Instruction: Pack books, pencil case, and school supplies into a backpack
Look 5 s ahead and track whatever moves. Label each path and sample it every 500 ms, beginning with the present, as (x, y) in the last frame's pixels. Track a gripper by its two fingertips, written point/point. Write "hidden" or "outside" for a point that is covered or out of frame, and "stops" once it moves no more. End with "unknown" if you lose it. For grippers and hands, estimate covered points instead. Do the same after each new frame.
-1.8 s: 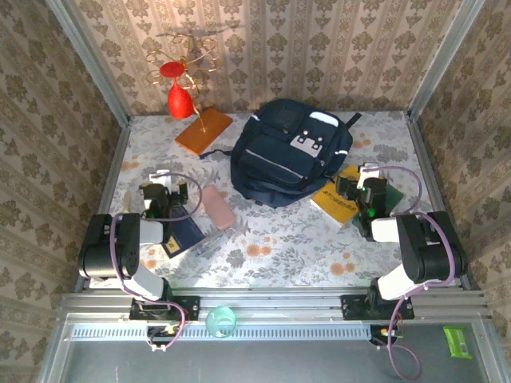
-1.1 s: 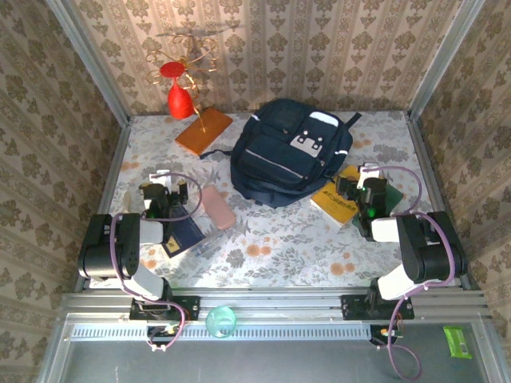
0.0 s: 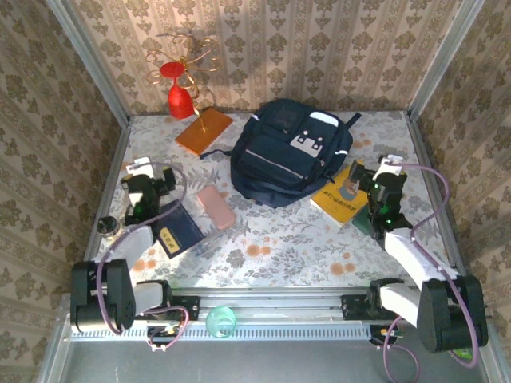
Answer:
navy backpack: (289, 153) (289, 153) (289, 153) (290, 153) (289, 154) (284, 158) (282, 163) (282, 165) (281, 164) (279, 163) (277, 162)
left gripper: (169, 169)/(172, 188) (224, 168)/(224, 183) (247, 169)/(248, 182) (253, 173)/(254, 182) (239, 173)/(240, 177) (225, 158)/(225, 161) (223, 154)/(223, 157) (223, 154)/(223, 157) (226, 160)/(226, 167) (230, 171)/(232, 183) (248, 185)/(246, 203)
right gripper: (354, 161)/(350, 179) (309, 163)/(306, 180) (320, 151)/(317, 168) (327, 153)/(323, 165) (329, 160)/(327, 166) (312, 169)/(309, 181) (306, 177)/(301, 192) (314, 180)/(310, 195) (320, 178)/(317, 191) (317, 174)/(318, 183) (314, 170)/(316, 178)

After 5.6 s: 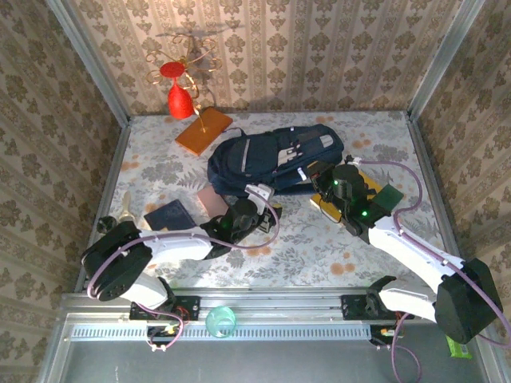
navy backpack: (275, 161) (275, 162) (276, 162) (279, 162) (293, 159) stops
left gripper: (279, 206)/(267, 229) (273, 202)/(264, 225) (267, 197)/(260, 222) (258, 195)/(252, 222) (262, 198)/(256, 222) (274, 205)/(264, 226) (277, 203)/(270, 219) (280, 202)/(274, 216) (278, 202)/(273, 218) stops
right gripper: (308, 167)/(311, 174) (309, 168)/(312, 175) (310, 169)/(313, 176) (315, 171)/(317, 178) (335, 172)/(334, 179) (335, 161)/(332, 168) (335, 163)/(331, 173) (335, 164)/(331, 176) (333, 165)/(329, 178) (328, 173)/(323, 188) (292, 185)/(291, 199)

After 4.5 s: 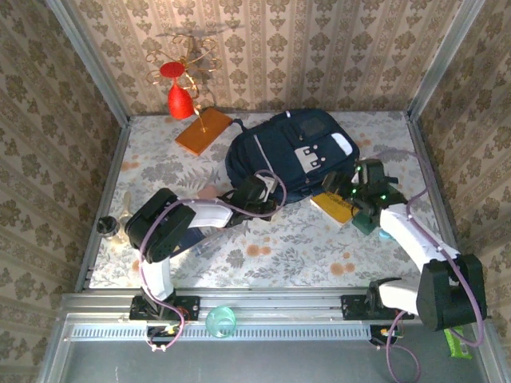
navy backpack: (290, 156) (291, 157) (292, 158) (301, 161) (302, 165) (302, 167) (303, 166) (301, 165) (294, 166) (287, 166) (285, 166)
yellow book: (347, 195) (347, 195) (347, 195) (348, 195) (348, 195) (348, 195) (350, 194) (354, 194) stops
left gripper: (277, 203)/(271, 218) (279, 203)/(273, 220) (276, 207)/(271, 222) (263, 201)/(256, 217) (270, 207)/(264, 223) (276, 212)/(270, 227) (274, 210)/(267, 225) (270, 206)/(263, 221) (273, 206)/(267, 220) (276, 207)/(271, 220) (277, 206)/(273, 216)
right gripper: (328, 173)/(323, 188) (292, 185)/(291, 199) (301, 191)/(300, 197) (320, 187)/(318, 194) (323, 180)/(320, 192) (313, 185)/(308, 197) (310, 192)/(306, 202) (317, 194)/(315, 201) (308, 199)/(306, 208) (300, 203)/(296, 214) (301, 204)/(299, 211)

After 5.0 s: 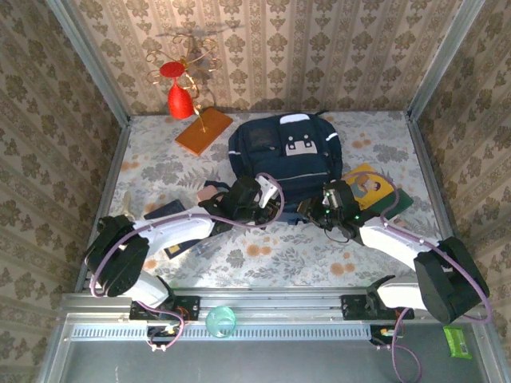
navy backpack: (285, 166) (292, 162) (294, 161) (293, 160) (293, 164) (292, 169) (292, 169) (290, 168) (271, 160) (268, 165) (266, 166)
left gripper: (277, 206)/(273, 216) (262, 197)/(259, 203) (244, 188)/(242, 192) (237, 180)/(236, 185) (231, 176)/(230, 190) (288, 192)/(282, 207) (302, 195)/(295, 209) (295, 194)/(291, 199) (252, 152)/(250, 156) (247, 160)/(244, 164) (294, 169)/(285, 182)
right gripper: (301, 204)/(299, 211) (325, 189)/(323, 195) (331, 188)/(329, 193) (332, 186)/(330, 191) (329, 193)/(327, 199) (321, 215)/(319, 221) (320, 215)/(317, 221) (315, 212)/(313, 219) (302, 210)/(299, 223) (354, 178)/(349, 191) (353, 180)/(348, 192)

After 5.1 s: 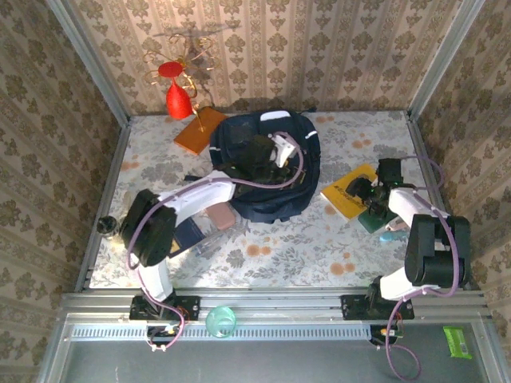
yellow book: (358, 192) (357, 192) (357, 192) (353, 194) (348, 197) (343, 199) (341, 203) (338, 201) (331, 190) (315, 175) (304, 172)
green wallet: (386, 211) (392, 214) (399, 217) stops
pink pencil case: (216, 207) (216, 207) (216, 207) hidden hidden hidden hidden (206, 209) stops
left gripper: (303, 171)/(293, 186) (323, 178)/(313, 192) (342, 185)/(332, 198) (342, 190)/(333, 203) (338, 196)/(330, 208) (334, 202)/(327, 214) (333, 205)/(327, 216) (331, 203)/(327, 213) (324, 190)/(321, 198) (298, 171)/(296, 177) (291, 167)/(290, 173)
right gripper: (353, 180)/(347, 192) (356, 183)/(351, 194) (359, 186)/(354, 195) (361, 188)/(355, 198) (363, 190)/(356, 201) (365, 191)/(357, 203) (362, 196)/(354, 210) (359, 197)/(351, 211) (353, 188)/(348, 202) (342, 175)/(338, 189) (329, 174)/(328, 189)

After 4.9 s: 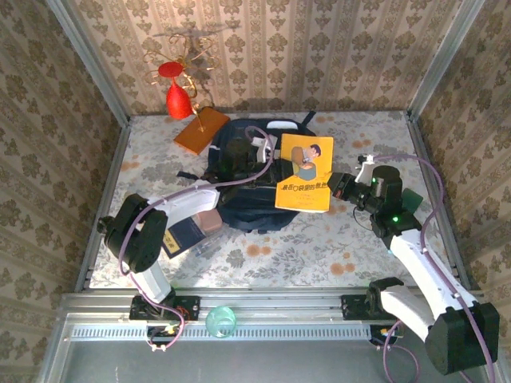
navy backpack: (263, 173) (263, 173) (263, 173) (263, 173) (263, 173) (263, 173) (263, 173) (264, 172) (269, 172) (273, 172) (276, 176)
yellow book: (305, 173) (299, 169) (303, 169) (314, 172) (324, 175) (325, 180) (325, 180) (327, 193) (313, 202) (300, 195) (297, 168)
left gripper: (293, 167)/(291, 173) (284, 166)/(283, 173) (278, 174)/(275, 181) (273, 188)/(267, 197) (268, 202)/(259, 212) (267, 203)/(257, 212) (262, 203)/(255, 207) (268, 186)/(265, 190) (267, 167)/(264, 171) (268, 155)/(265, 159) (275, 153)/(271, 157)
right gripper: (332, 174)/(331, 190) (317, 173)/(316, 188) (315, 174)/(314, 186) (323, 175)/(322, 185) (331, 177)/(330, 184) (331, 182)/(331, 188) (331, 182)/(331, 188) (333, 193)/(332, 199) (319, 201)/(319, 207) (306, 195)/(305, 201) (295, 174)/(296, 180)

